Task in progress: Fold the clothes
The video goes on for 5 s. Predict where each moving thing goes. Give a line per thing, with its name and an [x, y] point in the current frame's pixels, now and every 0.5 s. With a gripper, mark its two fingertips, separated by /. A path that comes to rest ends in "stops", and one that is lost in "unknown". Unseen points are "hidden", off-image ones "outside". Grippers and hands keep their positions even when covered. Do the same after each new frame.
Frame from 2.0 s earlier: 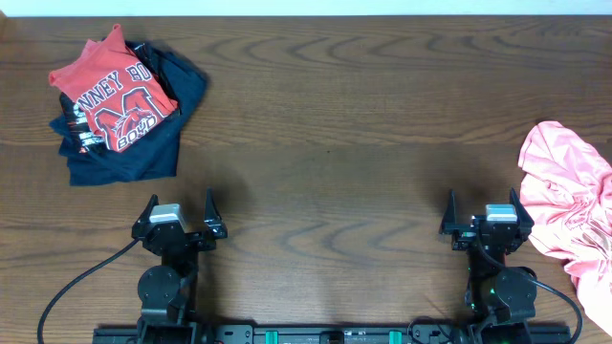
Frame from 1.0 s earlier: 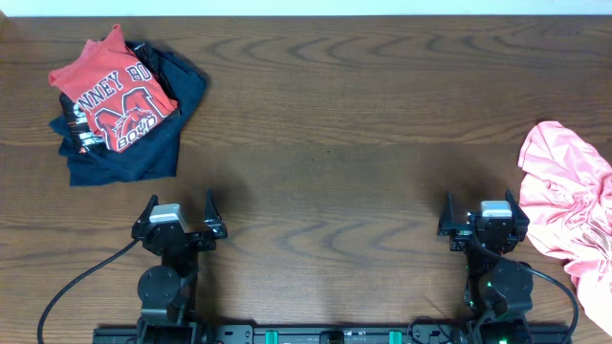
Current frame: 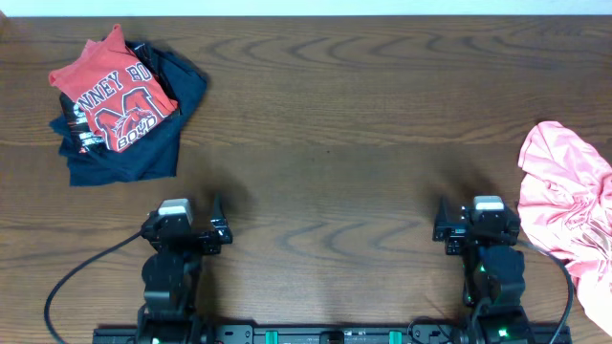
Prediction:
pink t-shirt: [577, 212] [577, 212] [577, 212] [577, 212] [575, 211] [555, 196] [510, 152] [502, 146] [498, 143] [498, 143] [476, 145]
robot's left gripper: [169, 202]/[217, 197] [186, 187]/[233, 183] [186, 186]/[233, 181] [187, 186]/[234, 181] [186, 186]/[234, 181] [190, 173]/[229, 170] [189, 168]/[235, 163] [191, 174]/[236, 165] [191, 176]/[236, 167] [191, 175]/[236, 166] [191, 170]/[236, 162]
robot's right gripper: [443, 200]/[494, 199] [446, 197]/[500, 193] [467, 188]/[517, 201] [518, 202]/[555, 225] [524, 213]/[539, 222] [500, 143]/[500, 143] [453, 80]/[496, 96] [493, 187]/[542, 206] [477, 241]/[521, 260] [496, 243]/[502, 246] [460, 225]/[460, 225]

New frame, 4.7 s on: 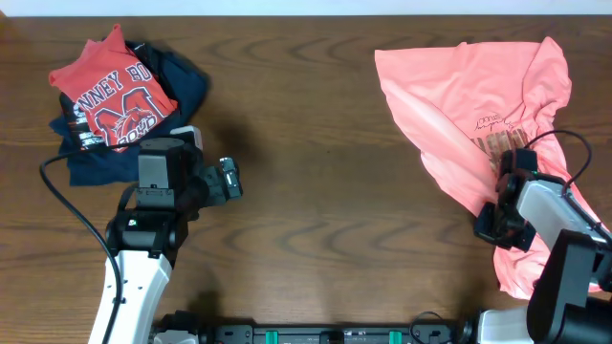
pink t-shirt: [498, 143] [461, 146] [423, 149] [401, 151] [398, 150] [392, 146] [359, 131] [359, 131] [357, 132] [351, 136] [344, 140]
robot's left gripper: [191, 175]/[236, 166] [191, 165]/[236, 156] [193, 166]/[238, 158] [215, 215]/[256, 204] [256, 232]/[291, 225] [260, 191]/[261, 190] [203, 163]/[239, 142] [231, 228]/[267, 205] [267, 213]/[268, 212] [223, 209]/[224, 209] [221, 209]/[222, 208]
robot's right gripper: [496, 243]/[496, 243] [386, 206]/[386, 206] [298, 195]/[314, 190] [385, 167]/[417, 169] [439, 174]/[468, 182] [456, 180]/[478, 186] [463, 179]/[487, 186] [466, 178]/[490, 186] [468, 178]/[493, 186] [486, 173]/[516, 186] [477, 145]/[509, 161]

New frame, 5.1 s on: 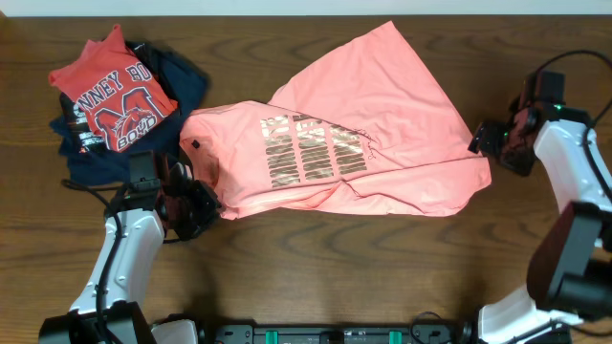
pink t-shirt: [344, 140] [344, 140] [356, 155] [370, 165] [375, 165] [378, 162] [377, 162] [379, 165] [387, 170] [411, 187] [412, 187]
robot's left gripper: [222, 208]/[223, 208] [223, 209]/[223, 208] [232, 230]/[233, 229] [227, 227]/[227, 226] [220, 201]/[220, 201] [218, 194]/[219, 194] [215, 203]/[226, 191] [217, 184]/[226, 174] [221, 191]/[230, 180] [220, 172]/[233, 161] [227, 141]/[249, 132]
robot's right gripper: [472, 148]/[503, 163] [478, 164]/[478, 164] [527, 168]/[527, 168] [541, 174]/[541, 174] [514, 142]/[514, 142] [477, 110]/[477, 110] [456, 125]/[471, 132] [467, 182]/[488, 190] [494, 211]/[494, 211] [509, 214]/[524, 223] [497, 168]/[526, 185]

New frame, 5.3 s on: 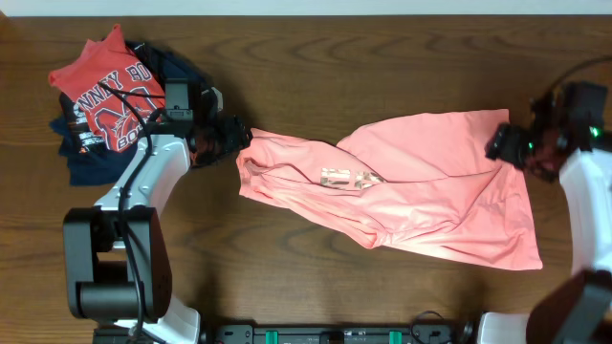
robot's left gripper: [228, 144]/[251, 135] [230, 152]/[253, 142] [230, 147]/[253, 137] [235, 140]/[255, 132] [280, 114]/[301, 110] [309, 121]/[331, 119] [339, 126]/[362, 127] [367, 146]/[383, 150] [360, 125]/[361, 125] [358, 134]/[373, 134] [353, 131]/[375, 132]
robot's right gripper: [486, 143]/[522, 158] [490, 94]/[522, 108] [488, 98]/[513, 113] [499, 120]/[499, 120] [532, 122]/[532, 122] [520, 158]/[520, 158] [512, 159]/[512, 159] [512, 159]/[512, 159] [516, 160]/[516, 160] [522, 161]/[522, 161] [521, 163]/[521, 163]

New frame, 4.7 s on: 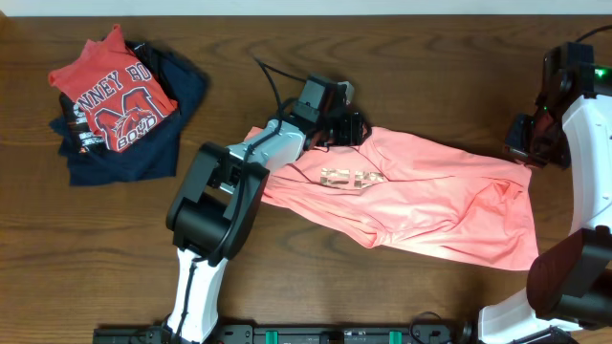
pink t-shirt: [404, 195] [404, 196] [404, 195] [400, 199] [395, 202] stops
robot's left gripper: [350, 132]/[371, 131] [364, 136]/[375, 136] [372, 138]/[373, 138] [358, 143]/[359, 143] [347, 210]/[348, 210] [343, 204]/[347, 205] [240, 156]/[271, 151] [224, 182]/[250, 175] [230, 160]/[254, 155] [231, 168]/[261, 162] [224, 179]/[255, 173]
robot's right gripper: [522, 163]/[522, 163] [521, 163]/[521, 163] [522, 161]/[522, 161] [523, 173]/[523, 173] [543, 210]/[554, 215] [523, 203]/[543, 212] [500, 202]/[522, 214] stops

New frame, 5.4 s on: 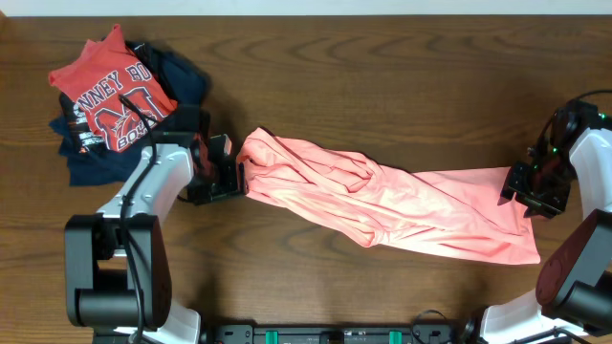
pink t-shirt: [392, 203] [392, 203] [392, 203] [392, 203] [390, 203] [386, 205] [382, 207] [350, 207] [381, 210] [386, 211] [391, 212]
robot's left gripper: [221, 196]/[247, 191] [227, 173]/[253, 168] [229, 178]/[249, 173] [226, 167]/[257, 160] [239, 160]/[268, 154] [255, 172]/[256, 172] [234, 189]/[235, 189] [211, 186]/[213, 186] [322, 191]/[323, 191] [371, 209]/[372, 209] [360, 181]/[378, 181]

